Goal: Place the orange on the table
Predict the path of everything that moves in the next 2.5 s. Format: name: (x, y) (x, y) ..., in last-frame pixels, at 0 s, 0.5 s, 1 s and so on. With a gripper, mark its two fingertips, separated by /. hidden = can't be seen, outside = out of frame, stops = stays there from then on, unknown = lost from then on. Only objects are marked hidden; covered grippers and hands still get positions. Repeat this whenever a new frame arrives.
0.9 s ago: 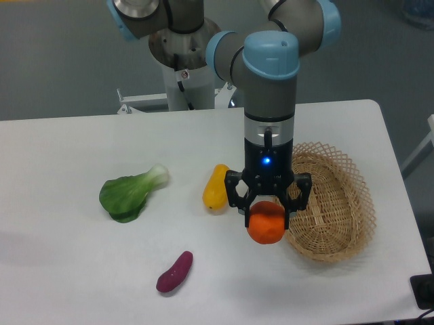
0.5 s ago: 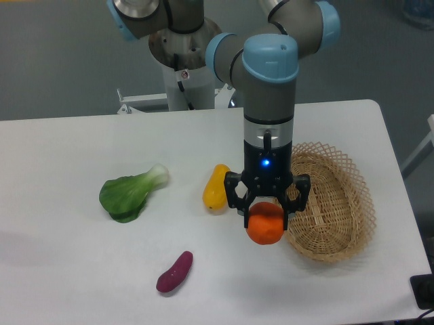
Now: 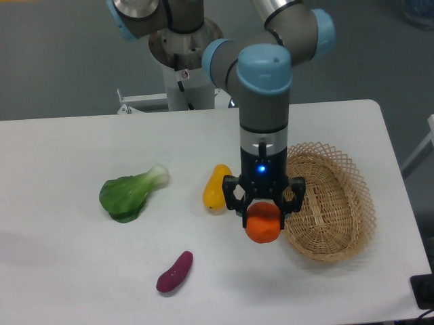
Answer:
orange: (263, 223) (243, 238) (225, 249) (221, 251) stops
gripper: (277, 225)/(251, 224) (254, 242)/(231, 241) (235, 251)/(213, 252) (234, 249)/(207, 249) (240, 248)/(203, 249) (255, 248)/(215, 243)

